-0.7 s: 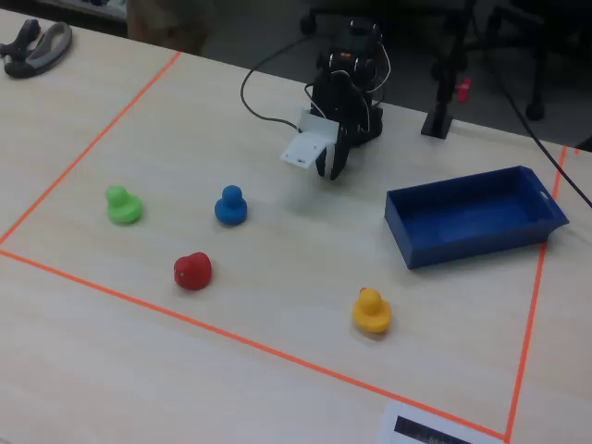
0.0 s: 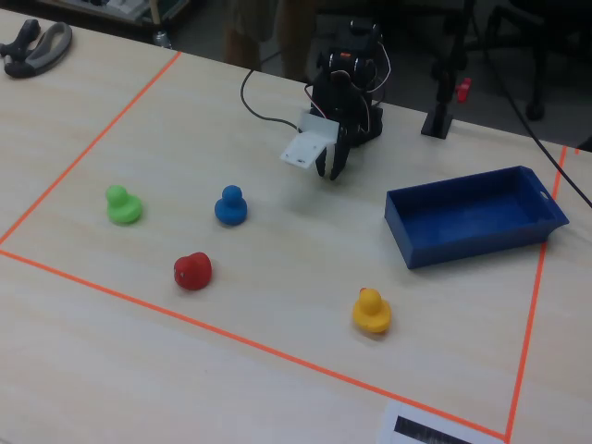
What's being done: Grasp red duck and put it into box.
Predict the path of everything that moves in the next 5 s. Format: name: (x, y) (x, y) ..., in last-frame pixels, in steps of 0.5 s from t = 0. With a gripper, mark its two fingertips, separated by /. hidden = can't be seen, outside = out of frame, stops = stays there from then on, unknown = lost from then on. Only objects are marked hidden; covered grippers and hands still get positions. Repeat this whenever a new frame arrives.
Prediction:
red rubber duck: (192, 271) (192, 271) (192, 271) (192, 271) (192, 271) (192, 271) (192, 271) (190, 270) (192, 220) (366, 188) (466, 184)
gripper: (325, 178)/(329, 179) (325, 178)/(329, 179) (325, 178)/(329, 179) (305, 180)/(314, 183) (235, 148)/(263, 158) (196, 228)/(227, 244) (158, 253)/(185, 273) (167, 273)/(193, 294) (165, 248)/(169, 253) (424, 186)/(432, 189) (462, 190)/(470, 193)

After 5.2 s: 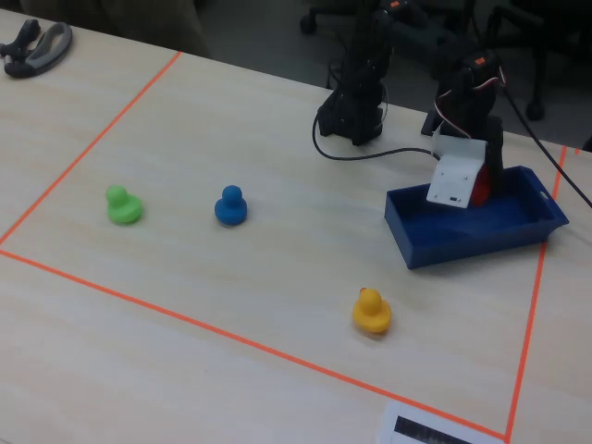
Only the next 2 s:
red rubber duck: (475, 188) (519, 219) stops
gripper: (466, 190)/(491, 196) (315, 149)/(332, 143) (292, 171)/(292, 171) (322, 181)/(322, 181) (321, 177)/(326, 179)

